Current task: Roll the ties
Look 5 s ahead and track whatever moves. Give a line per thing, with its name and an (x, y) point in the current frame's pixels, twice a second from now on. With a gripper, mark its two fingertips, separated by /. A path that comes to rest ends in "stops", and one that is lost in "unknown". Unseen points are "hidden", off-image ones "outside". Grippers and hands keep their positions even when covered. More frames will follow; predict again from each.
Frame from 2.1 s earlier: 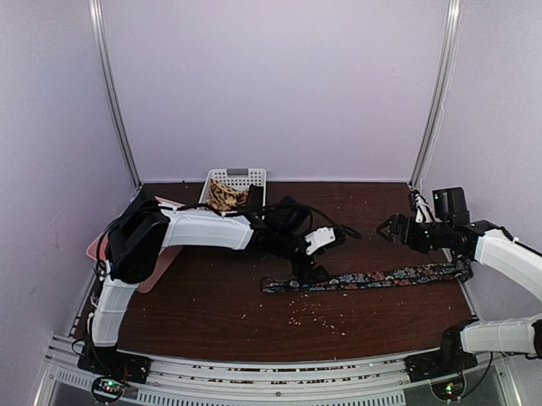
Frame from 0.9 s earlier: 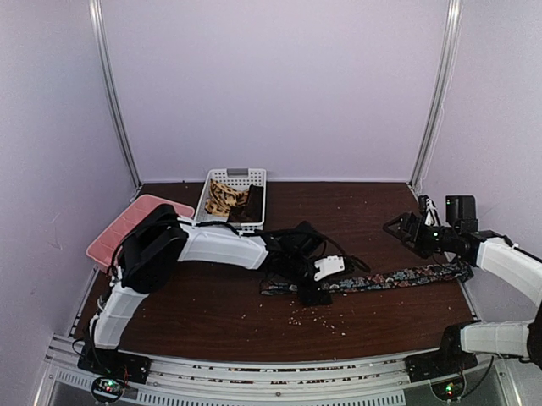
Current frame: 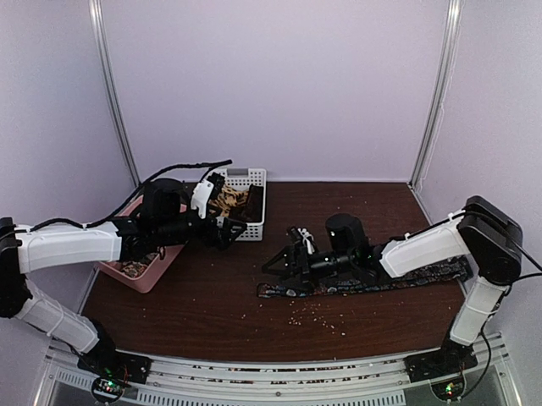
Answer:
robot's left gripper: (221, 212)/(246, 227) (219, 215)/(244, 229) (221, 225)/(244, 240) (267, 260)/(279, 284) (292, 277)/(297, 298) (295, 286)/(297, 295) (269, 273)/(275, 294) (251, 281)/(258, 300) (256, 282)/(263, 299) (265, 287)/(267, 297) (289, 275)/(292, 284)
robot's right gripper: (264, 269)/(278, 282) (240, 272)/(254, 288) (245, 265)/(257, 283) (306, 230)/(316, 246) (333, 241)/(344, 255) (339, 243)/(349, 257) (317, 262)/(328, 272) (285, 272)/(287, 274) (288, 291)/(288, 291) stops

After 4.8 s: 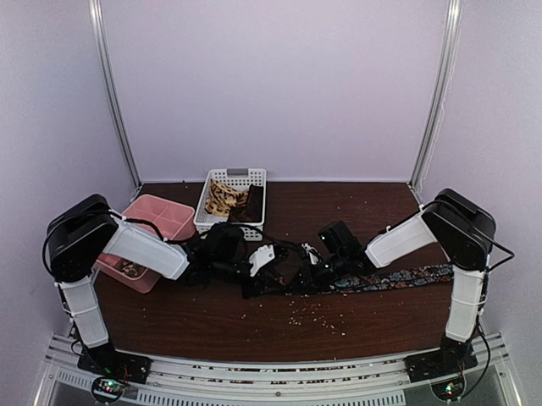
robot's left gripper: (281, 279)/(283, 288) (286, 280)/(288, 288) (291, 274)/(293, 283) (291, 278)/(293, 287) (284, 274)/(289, 294) (258, 280)/(264, 301) (266, 285)/(269, 295) (288, 273)/(290, 283) (297, 278)/(299, 288) (300, 278)/(302, 288) (286, 274)/(293, 299)
robot's right gripper: (287, 290)/(287, 290) (291, 281)/(294, 283) (288, 273)/(295, 280) (288, 279)/(290, 281) (291, 283)/(291, 283) (293, 284)/(293, 284) (294, 284)/(296, 286) (300, 274)/(303, 276) (300, 273)/(308, 279) (305, 280)/(311, 284) (305, 281)/(305, 281)

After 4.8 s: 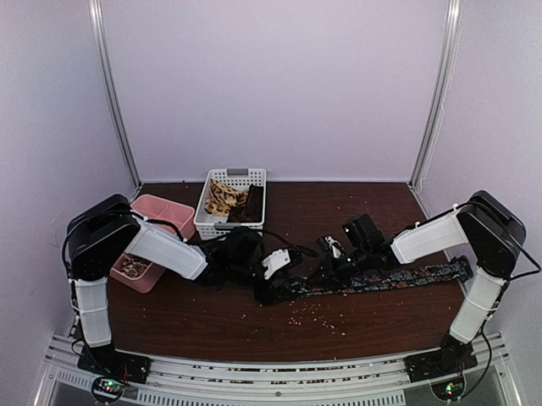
robot's left gripper: (289, 276)/(294, 297) (295, 272)/(302, 293) (300, 284)/(303, 297) (297, 286)/(300, 297) (285, 285)/(289, 300) (260, 261)/(275, 290) (272, 284)/(281, 307) (280, 289)/(283, 300) (301, 275)/(304, 285) (304, 285)/(306, 294) (303, 288)/(304, 296)

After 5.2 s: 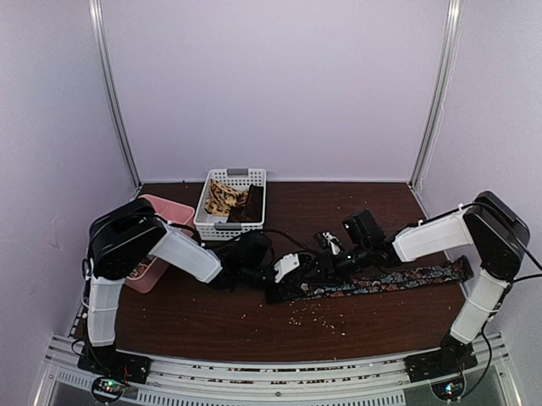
robot's left gripper: (302, 288)/(304, 296) (299, 286)/(302, 301) (301, 282)/(306, 304) (298, 291)/(300, 300) (283, 288)/(287, 307) (289, 288)/(294, 306) (286, 290)/(291, 306) (291, 289)/(295, 301) (302, 289)/(305, 299) stops
robot's right gripper: (301, 279)/(309, 282) (305, 287)/(305, 287) (307, 287)/(307, 287) (303, 287)/(303, 287) (303, 293)/(304, 293) (305, 292)/(305, 292) (301, 295)/(301, 295) (299, 295)/(299, 295) (300, 294)/(300, 294) (303, 281)/(309, 286) (298, 289)/(300, 290)

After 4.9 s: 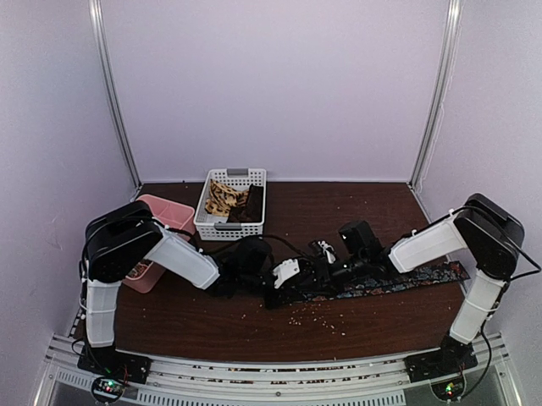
robot's left gripper: (300, 292)/(302, 300) (296, 289)/(299, 305) (296, 283)/(303, 306) (311, 287)/(314, 302) (301, 297)/(301, 313) (287, 295)/(292, 315) (295, 294)/(299, 304) (292, 297)/(294, 304) (292, 297)/(294, 304) (271, 282)/(282, 312) (274, 269)/(286, 301)
robot's right gripper: (296, 287)/(301, 290) (302, 290)/(302, 290) (310, 290)/(310, 291) (310, 291)/(310, 291) (302, 299)/(303, 299) (303, 300)/(303, 300) (303, 299)/(303, 299) (301, 284)/(309, 288) (295, 294)/(300, 296) stops

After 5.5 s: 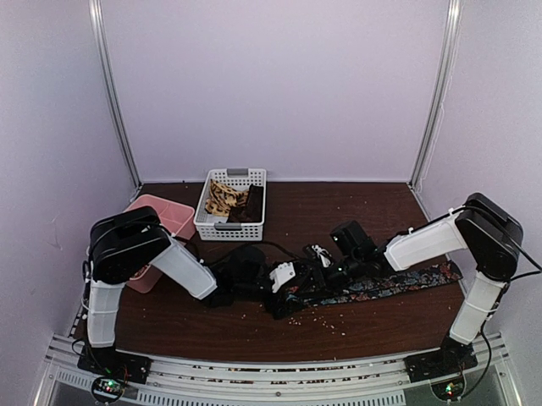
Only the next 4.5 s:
robot's left gripper: (298, 279)/(306, 308) (302, 292)/(304, 309) (291, 299)/(292, 314) (281, 293)/(287, 315) (284, 292)/(290, 312) (291, 299)/(293, 306) (286, 301)/(287, 308) (286, 301)/(288, 308) (276, 290)/(285, 320) (301, 291)/(307, 314)

